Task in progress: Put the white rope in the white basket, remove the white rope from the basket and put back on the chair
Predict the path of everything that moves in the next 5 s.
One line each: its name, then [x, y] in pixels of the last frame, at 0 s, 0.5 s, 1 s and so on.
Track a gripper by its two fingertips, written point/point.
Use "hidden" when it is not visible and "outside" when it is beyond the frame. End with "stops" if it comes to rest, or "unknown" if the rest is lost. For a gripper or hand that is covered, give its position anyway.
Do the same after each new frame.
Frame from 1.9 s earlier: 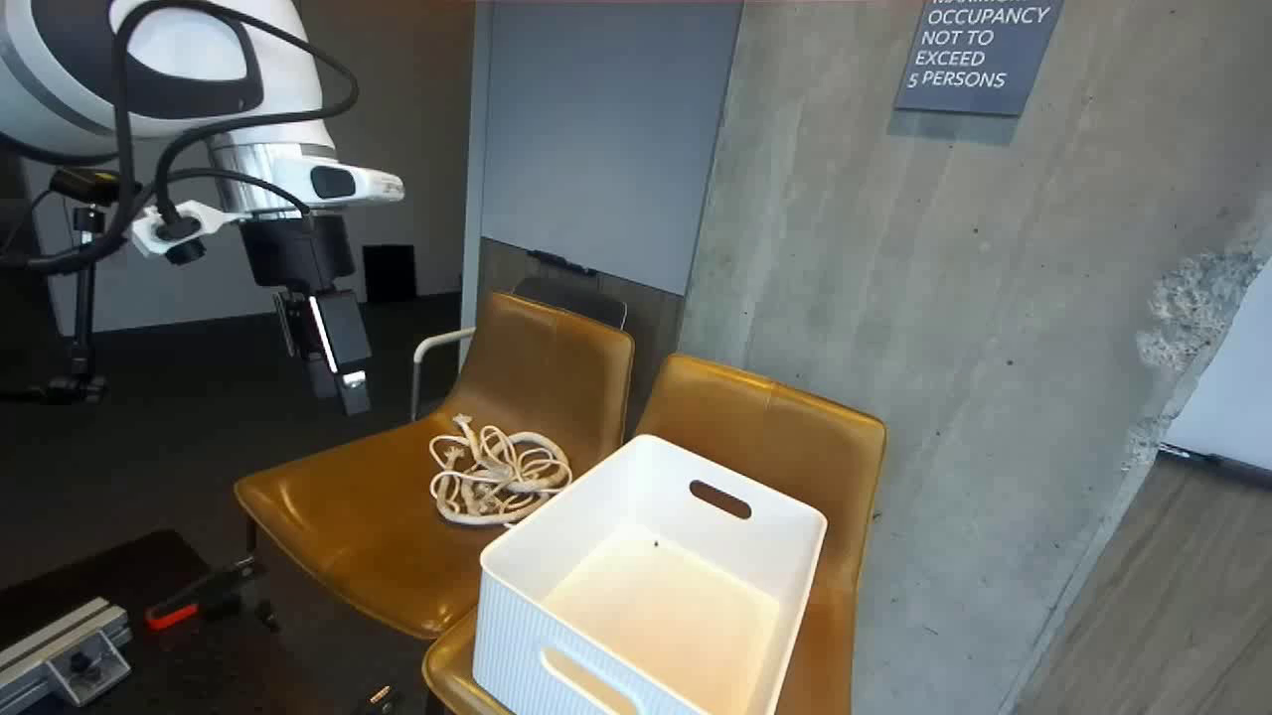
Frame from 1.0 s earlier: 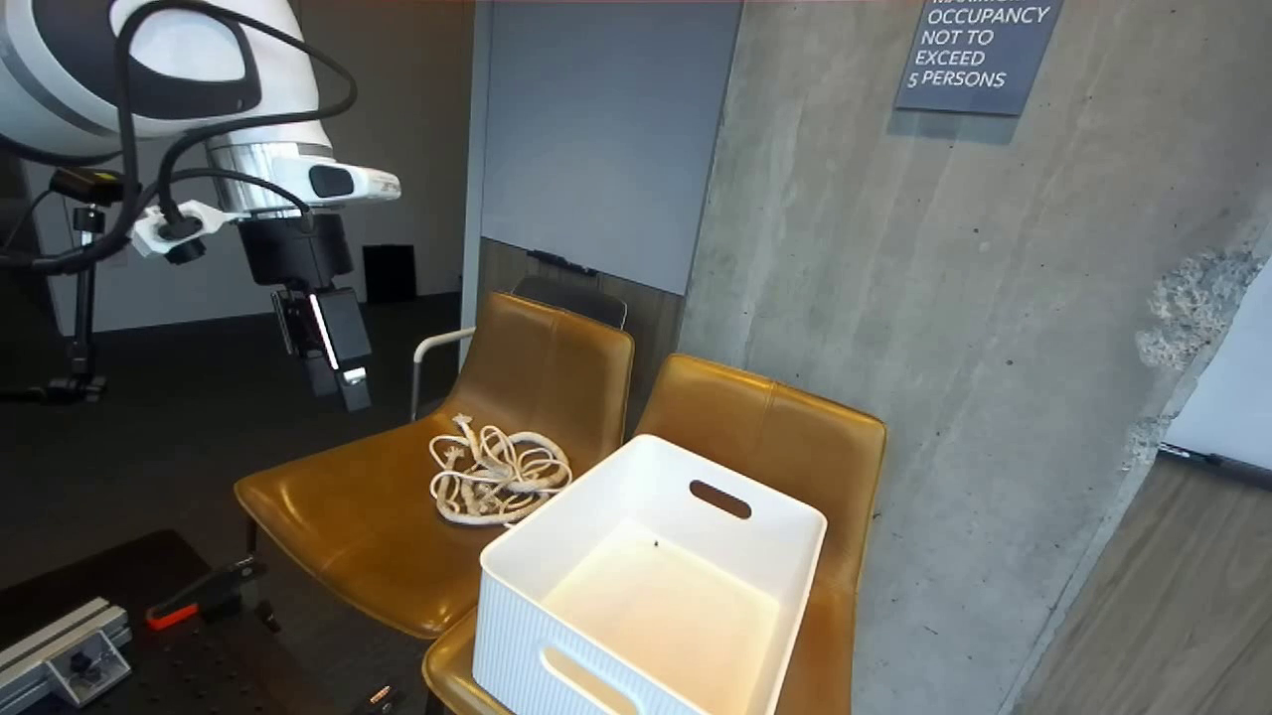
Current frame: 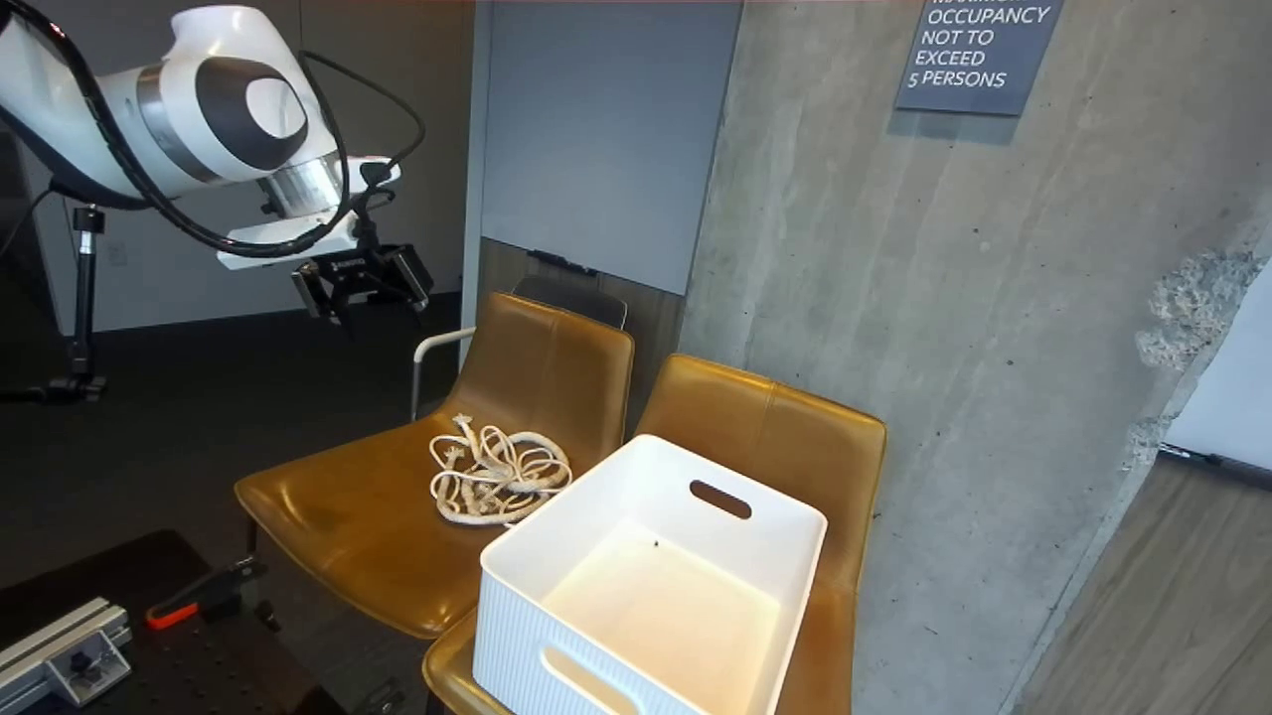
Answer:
white rope: [499, 473] [499, 473] [499, 473] [499, 473] [498, 475] [494, 477] [489, 475] [492, 462] [519, 432] [590, 362] [699, 289]
gripper: [425, 324]/[364, 335] [453, 344]/[394, 358] [477, 377]/[428, 396] [505, 422]/[465, 444] [516, 471]/[477, 494] [509, 482]/[482, 498] [488, 485]/[483, 488] [480, 451]/[480, 451] [537, 371]/[537, 371] [622, 261]/[622, 261] [758, 104]/[758, 104]

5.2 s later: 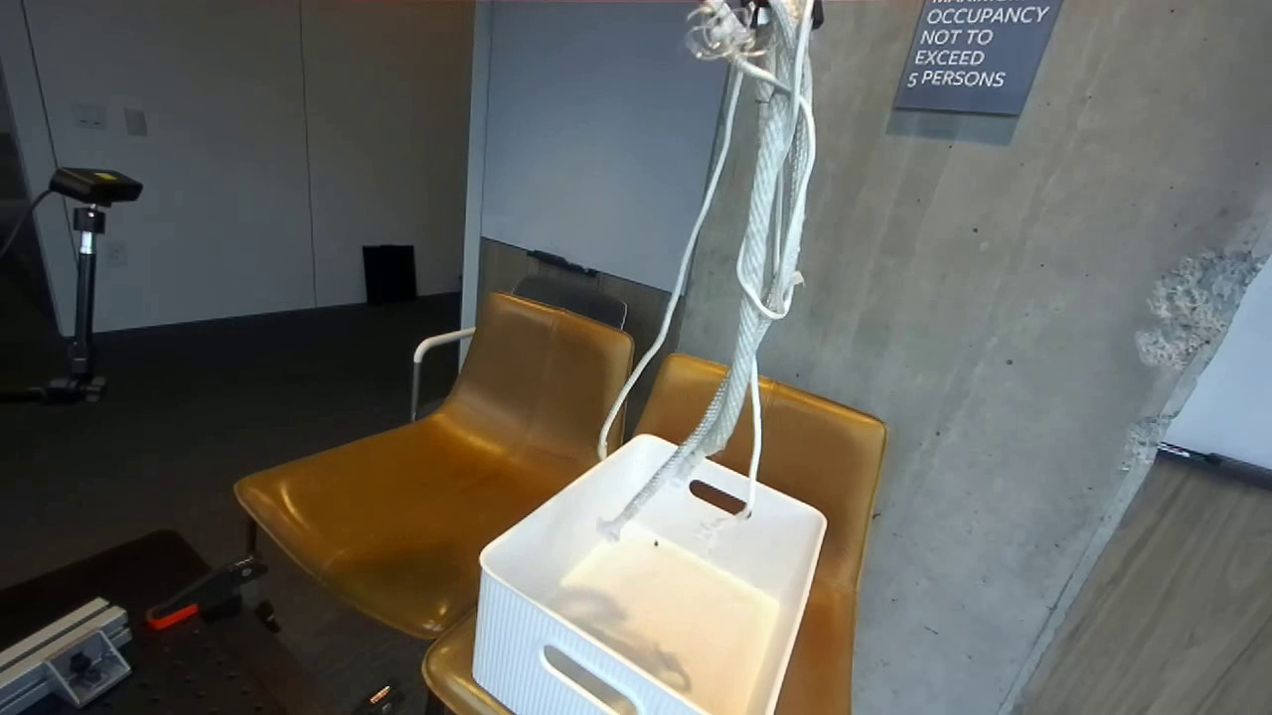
white rope: [751, 268] [761, 343] [719, 426] [675, 511] [667, 552] [661, 591] [656, 630] stops
gripper: [833, 22]/[833, 22] [830, 130]/[830, 130] [800, 264]/[800, 264] [712, 356]/[712, 356] [697, 388]/[697, 388] [715, 371]/[675, 381] [729, 360]/[650, 380] [730, 456]/[652, 466] [706, 581]/[633, 570] [715, 632]/[647, 619] [725, 659]/[660, 645]

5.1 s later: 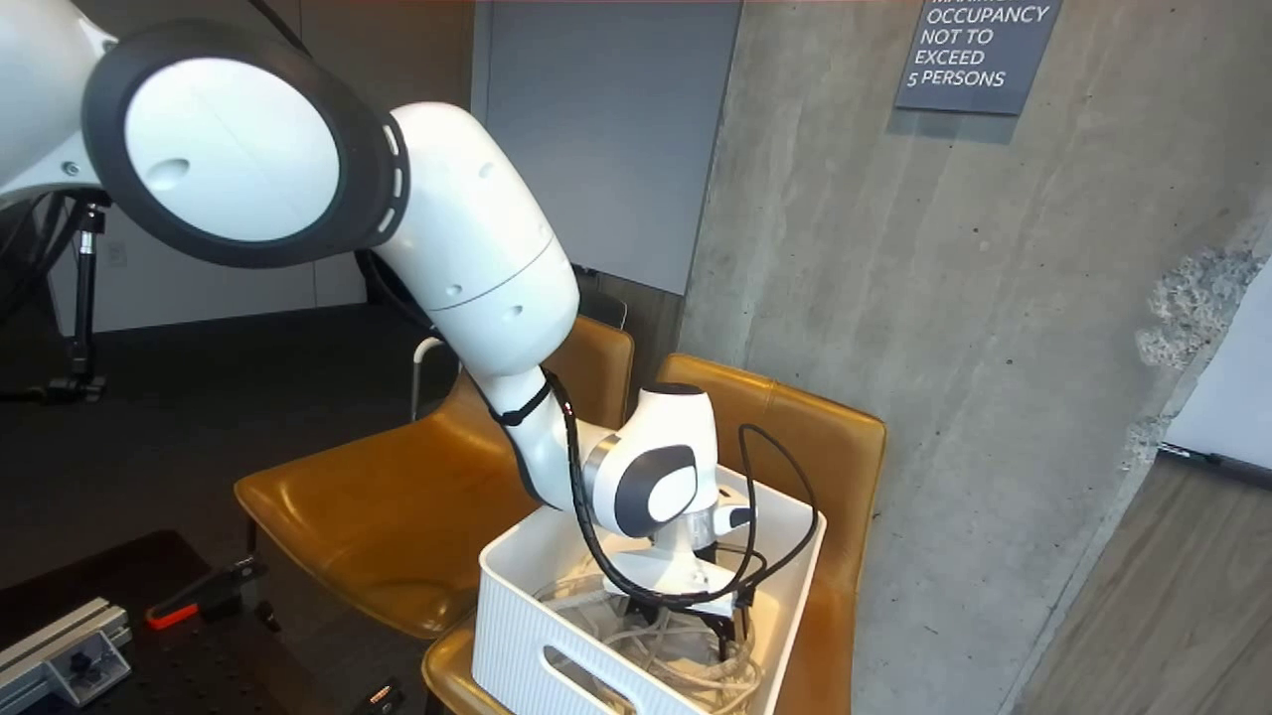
white rope: [656, 634] [660, 636] [662, 637] [669, 582] [642, 482] [594, 423] [542, 382] [513, 382] [508, 414] [499, 441] [472, 453]
gripper: [723, 659]/[660, 645] [709, 654]/[683, 649] [688, 642]/[683, 641] [709, 495]/[704, 495] [659, 321]/[655, 323] [534, 229]/[531, 230] [464, 209]/[461, 210] [469, 236]/[466, 237] [478, 296]/[475, 297] [481, 342]/[477, 342] [442, 363]/[438, 363]

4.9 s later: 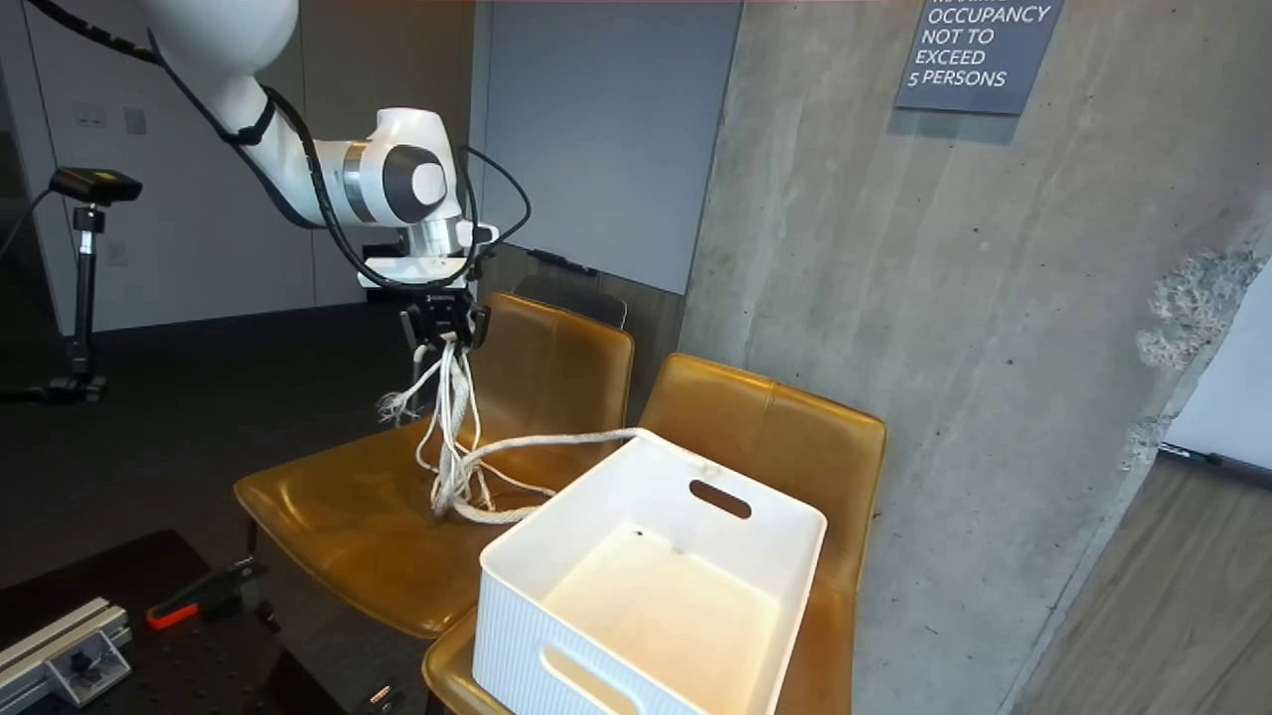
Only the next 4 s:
white rope: [487, 455] [429, 449] [364, 457] [407, 455] [429, 458] [428, 478] stops
gripper: [462, 364]/[458, 364] [326, 367]/[322, 367] [281, 371]/[277, 370] [399, 362]/[395, 362] [449, 363]/[444, 364] [490, 345]/[455, 351] [506, 330]/[450, 332] stops

